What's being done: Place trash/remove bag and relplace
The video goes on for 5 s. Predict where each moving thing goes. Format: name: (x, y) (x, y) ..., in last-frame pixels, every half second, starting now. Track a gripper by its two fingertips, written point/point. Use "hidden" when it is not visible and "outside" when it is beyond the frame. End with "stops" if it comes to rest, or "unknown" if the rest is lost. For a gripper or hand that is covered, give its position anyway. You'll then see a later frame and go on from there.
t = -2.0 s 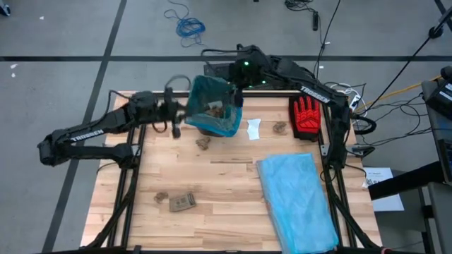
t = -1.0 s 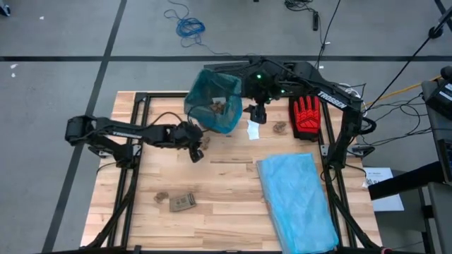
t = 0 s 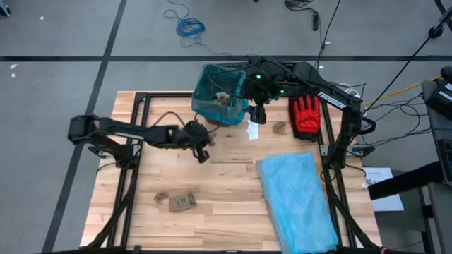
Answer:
crumpled brown paper: (210, 139) (214, 109) (214, 88) (218, 95) (221, 102) stops
white paper scrap: (254, 129) (254, 129) (254, 129) (254, 129) (254, 129) (254, 129) (254, 129) (254, 129) (253, 130) (252, 131) (251, 120)
robot's left gripper: (211, 141)/(211, 141) (211, 107)/(211, 107) (216, 86)/(216, 86) (216, 82)/(219, 87) (200, 86)/(200, 86) (193, 96)/(193, 96) (195, 97)/(195, 97) stops
robot's right gripper: (244, 111)/(245, 98) (242, 110)/(243, 97) (242, 109)/(243, 97) (245, 111)/(245, 98) (256, 124)/(256, 115) (259, 120)/(261, 116) (257, 121)/(261, 118) (257, 121)/(260, 118) (254, 123)/(257, 121) (254, 123)/(254, 123) (255, 112)/(255, 112)

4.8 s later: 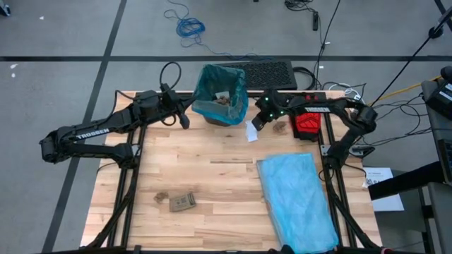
white paper scrap: (251, 131) (251, 105) (228, 87) (223, 95) stops
crumpled brown paper: (280, 128) (280, 128) (280, 128) (280, 128) (280, 128) hidden hidden hidden hidden (228, 75) hidden
robot's right gripper: (254, 120)/(254, 120) (256, 96)/(256, 96) (235, 75)/(235, 75) (225, 82)/(226, 79) (260, 102)/(264, 97) (277, 126)/(282, 120) (279, 129)/(284, 124) (276, 131)/(276, 131) (249, 102)/(249, 102) (228, 80)/(228, 80) (222, 85)/(227, 74)

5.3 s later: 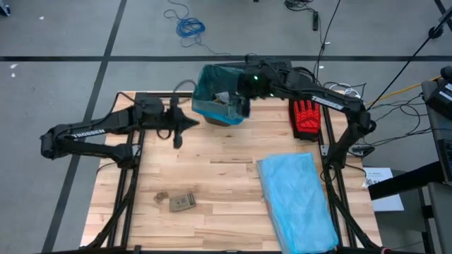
printed cardboard piece: (182, 202) (182, 202) (182, 202) (183, 203) (184, 203) (201, 158) (213, 103) (217, 89) (222, 98) stops
robot's left gripper: (198, 125)/(198, 125) (189, 174)/(189, 174) (187, 189)/(187, 192) (185, 194)/(185, 200) (191, 197)/(191, 197) (208, 163)/(208, 164) (210, 88)/(210, 88) (216, 83)/(218, 87) (180, 134)/(180, 136) (166, 175)/(166, 176) (157, 192)/(159, 195)
robot's right gripper: (229, 101)/(232, 89) (243, 141)/(243, 129) (244, 165)/(242, 153) (244, 170)/(242, 159) (245, 170)/(242, 159) (246, 170)/(244, 158) (244, 168)/(241, 156) (244, 168)/(241, 156) (250, 171)/(246, 159) (256, 176)/(254, 165) (259, 174)/(258, 164)

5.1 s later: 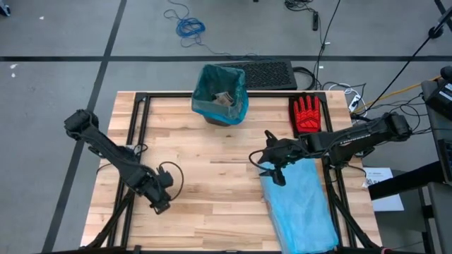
small gray trash bin: (220, 96) (220, 96) (220, 96) (220, 96) (219, 97) (219, 99) (219, 98) (203, 112) (197, 118) stops
blue plastic bin liner: (220, 95) (220, 95) (220, 95) (220, 95) (219, 96) (219, 98) (219, 97) (203, 112) (197, 118) stops
white paper scrap: (222, 97) (222, 97) (222, 97) (222, 97) (223, 98) (223, 99) (223, 99) (207, 114) (202, 119) stops
printed cardboard piece: (222, 100) (222, 100) (222, 100) (222, 100) (222, 101) (222, 102) (222, 102) (203, 119) (195, 125) stops
crumpled brown paper: hidden hidden (209, 116) (214, 95) (221, 87) (224, 97) (221, 99) (201, 116) (193, 122) (189, 124) (189, 124)
robot's left gripper: (159, 194)/(161, 197) (166, 195)/(166, 196) (195, 139)/(195, 139) (209, 81)/(209, 81) (222, 82)/(223, 83) (221, 85)/(222, 87) (214, 78)/(214, 78) (190, 88)/(190, 89) (180, 98)/(180, 98) (182, 101)/(182, 101) (183, 101)/(183, 101)
robot's right gripper: (259, 175)/(258, 164) (257, 175)/(256, 164) (253, 172)/(252, 160) (249, 164)/(248, 153) (246, 141)/(249, 130) (262, 81)/(263, 80) (243, 70)/(243, 70) (227, 101)/(227, 101) (241, 115)/(241, 115) (233, 133)/(232, 132) (221, 138)/(219, 132)

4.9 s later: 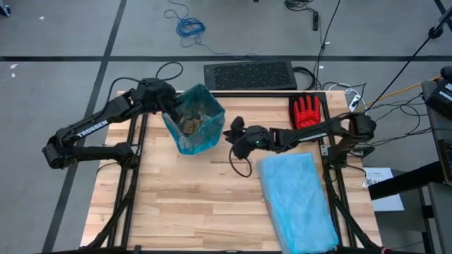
small gray trash bin: (195, 120) (194, 119) (197, 120) (199, 121) (202, 126) stops
blue plastic bin liner: (195, 120) (194, 119) (197, 117) (199, 117) (201, 122) (203, 126) stops
printed cardboard piece: (192, 126) (192, 126) hidden hidden hidden hidden hidden (197, 140) stops
robot's left gripper: (183, 101)/(183, 101) (183, 101)/(183, 101) (186, 106)/(186, 106) (200, 123)/(200, 123) (213, 136)/(213, 136) (218, 138)/(218, 138) (203, 125)/(203, 125) (189, 140)/(189, 140) (183, 155)/(183, 155) (173, 147)/(173, 147) (173, 144)/(173, 144)
robot's right gripper: (225, 138)/(223, 132) (218, 132)/(217, 130) (217, 125)/(217, 125) (214, 117)/(214, 117) (220, 119)/(220, 119) (223, 119)/(223, 119) (225, 114)/(225, 114) (228, 116)/(228, 116) stops

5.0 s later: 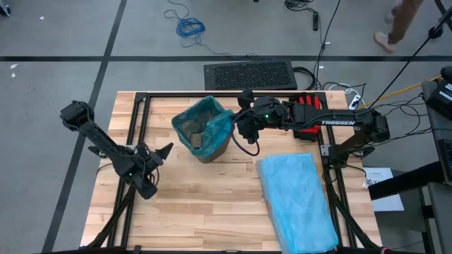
robot's left gripper: (173, 144)/(173, 144) (176, 147)/(176, 147) (182, 144)/(183, 144) (179, 140)/(181, 140) (180, 140)/(181, 140) (180, 137)/(180, 137) (179, 135)/(179, 135) stops
robot's right gripper: (229, 116)/(229, 116) (229, 116)/(229, 116) (229, 116)/(229, 116) (229, 117)/(229, 117) (228, 119)/(228, 119) (228, 119)/(228, 119) (229, 119)/(229, 119) (234, 128)/(234, 128) (228, 129)/(228, 125) (233, 124)/(235, 112) (243, 106)/(249, 97)

